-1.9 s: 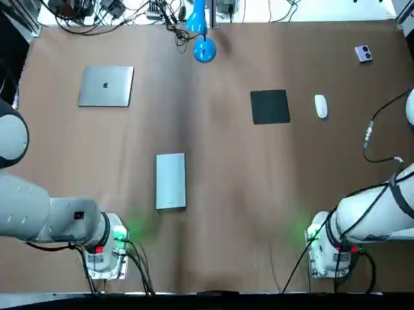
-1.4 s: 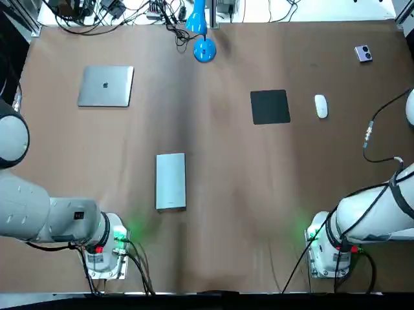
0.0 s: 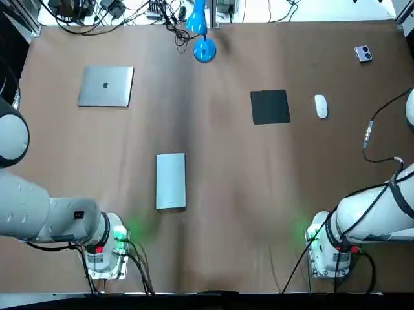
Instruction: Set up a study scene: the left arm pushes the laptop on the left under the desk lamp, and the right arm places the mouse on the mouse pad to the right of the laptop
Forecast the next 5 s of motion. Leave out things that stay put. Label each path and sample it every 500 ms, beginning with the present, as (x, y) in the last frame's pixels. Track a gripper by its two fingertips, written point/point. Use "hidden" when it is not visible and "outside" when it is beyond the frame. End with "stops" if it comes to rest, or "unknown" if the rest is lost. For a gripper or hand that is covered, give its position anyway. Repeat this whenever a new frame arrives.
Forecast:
silver laptop: (106, 86) (106, 86) (106, 86) (106, 86) (106, 86) (106, 86) (106, 86) (106, 86) (106, 86) (109, 86) (120, 87)
white computer mouse: (321, 106) (321, 106) (321, 106) (321, 106) (321, 106) (321, 106) (321, 106) (321, 106) (321, 106) (319, 103) (305, 98)
left gripper: outside outside (49, 26)/(57, 9) (59, 51)/(66, 31) (64, 67)/(69, 48) (71, 81)/(75, 63) (76, 90)/(80, 72) (78, 94)/(81, 77) (79, 96)/(82, 82) (83, 98)/(85, 86) (93, 98)/(95, 86)
right gripper: (355, 2)/(380, 1) (354, 3)/(379, 2) (338, 26)/(360, 26) (321, 58)/(340, 58) (318, 84)/(335, 86) (316, 96)/(333, 97) (314, 102)/(331, 104) (314, 105)/(329, 106) (315, 106)/(328, 107) (312, 103)/(325, 103) (298, 97)/(312, 97)

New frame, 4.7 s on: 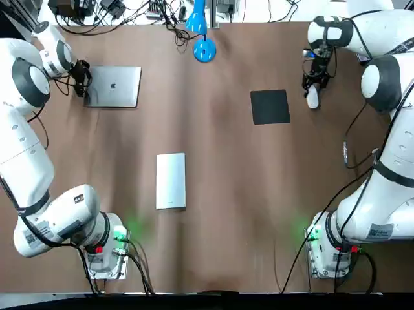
silver laptop: (113, 87) (126, 87) (138, 88) (150, 89) (162, 91) (174, 94) (189, 98) (200, 102) (208, 103) (213, 103) (213, 103)
white computer mouse: (312, 97) (299, 98) (285, 100) (272, 101) stops
left gripper: (87, 98)/(89, 86) (99, 98)/(101, 87) (111, 99)/(113, 88) (124, 100)/(125, 89) (135, 103)/(136, 91) (147, 106)/(149, 95) (161, 110)/(162, 98) (172, 113)/(174, 101) (180, 115)/(181, 104) (182, 115)/(183, 103) (164, 104)/(166, 90)
right gripper: (305, 96)/(319, 97) (292, 97)/(305, 98) (278, 98)/(292, 98) (266, 98)/(280, 99) (264, 98)/(281, 99) (269, 90)/(287, 92) (284, 71)/(302, 74) (308, 34)/(328, 37) (329, 6)/(351, 9) outside (352, 2)/(377, 5)

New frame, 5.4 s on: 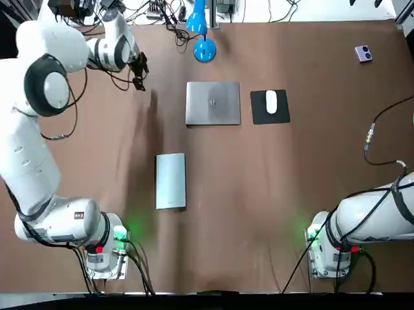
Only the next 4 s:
left gripper: (144, 90)/(147, 73) (125, 71)/(135, 57) (106, 51)/(124, 41) (81, 32)/(100, 28) outside outside outside outside outside

